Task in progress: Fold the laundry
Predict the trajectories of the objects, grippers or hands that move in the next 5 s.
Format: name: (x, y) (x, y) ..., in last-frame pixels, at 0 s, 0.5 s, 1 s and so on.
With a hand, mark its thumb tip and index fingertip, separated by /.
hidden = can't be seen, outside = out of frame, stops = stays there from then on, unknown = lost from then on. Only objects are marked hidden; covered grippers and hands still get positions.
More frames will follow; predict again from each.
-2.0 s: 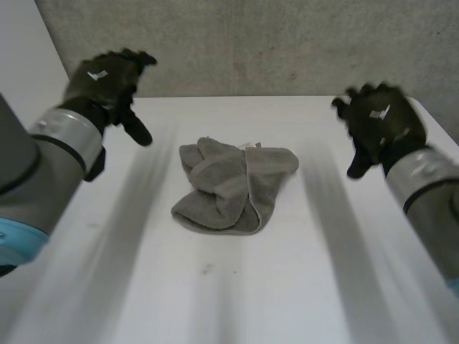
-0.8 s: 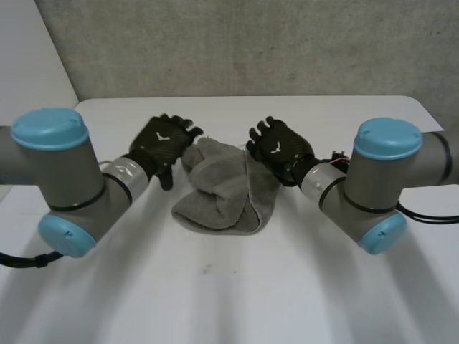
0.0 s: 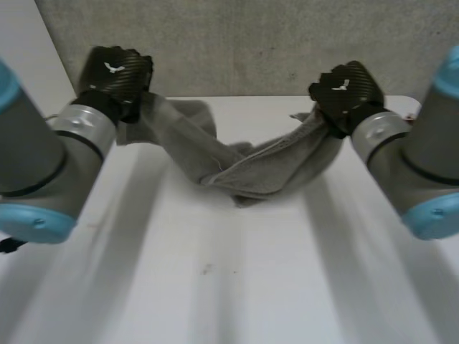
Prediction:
gray towel: (233, 154) (231, 214) (228, 63) (229, 114) (230, 164) (231, 205) stops
left hand: (141, 107)/(148, 86) (133, 181)/(144, 161) (85, 54)/(92, 34) (88, 137)/(101, 105) (91, 220)/(110, 176) (96, 283)/(119, 231) (106, 269)/(127, 228) (112, 259)/(129, 227) (117, 257)/(131, 227) (116, 275)/(138, 229) (115, 274)/(136, 231)
right hand: (326, 120)/(313, 97) (341, 157)/(331, 138) (358, 54)/(346, 21) (357, 120)/(342, 88) (355, 186)/(338, 154) (354, 241)/(334, 208) (353, 249)/(332, 214) (353, 253)/(330, 217) stops

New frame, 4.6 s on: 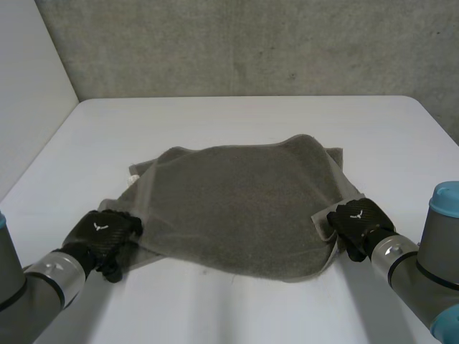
gray towel: (232, 208) (232, 208) (232, 208) (232, 208) (234, 207) (242, 204) (245, 173) (229, 100) (240, 185) stops
left hand: (115, 278)/(139, 229) (115, 273)/(136, 232) (115, 269)/(132, 234) (115, 264)/(129, 236) (114, 242)/(124, 221) (113, 223)/(123, 204) (120, 189)/(131, 172) (118, 119)/(127, 105) (109, 182)/(114, 171) stops
right hand: (353, 254)/(330, 219) (353, 255)/(330, 219) (352, 256)/(329, 220) (352, 257)/(329, 221) (355, 254)/(331, 218) (362, 232)/(341, 202) (356, 188)/(339, 161) (336, 136)/(321, 104) (344, 234)/(316, 183) (333, 231)/(301, 189) (322, 229)/(286, 194)

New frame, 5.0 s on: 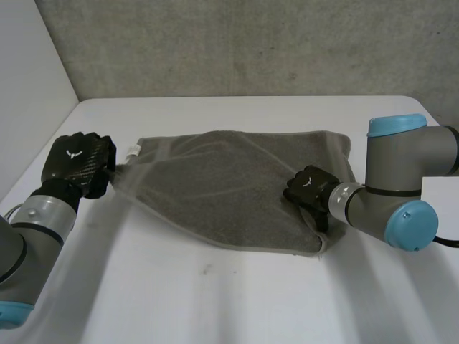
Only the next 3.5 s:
gray towel: (242, 187) (245, 188) (247, 190) (249, 192) (250, 197) (251, 203) (265, 206) (282, 208)
left hand: (107, 182)/(113, 170) (94, 192)/(100, 181) (80, 202)/(87, 191) (74, 207)/(82, 194) (95, 193)/(108, 163) (117, 180)/(134, 133) (118, 185)/(133, 127) (115, 195)/(126, 127)
right hand: (322, 229)/(286, 194) (359, 229)/(330, 200) (397, 230)/(374, 207) (422, 225)/(405, 206) (400, 201)/(385, 176) (377, 176)/(364, 147) (401, 183)/(390, 156) (436, 198)/(428, 174)

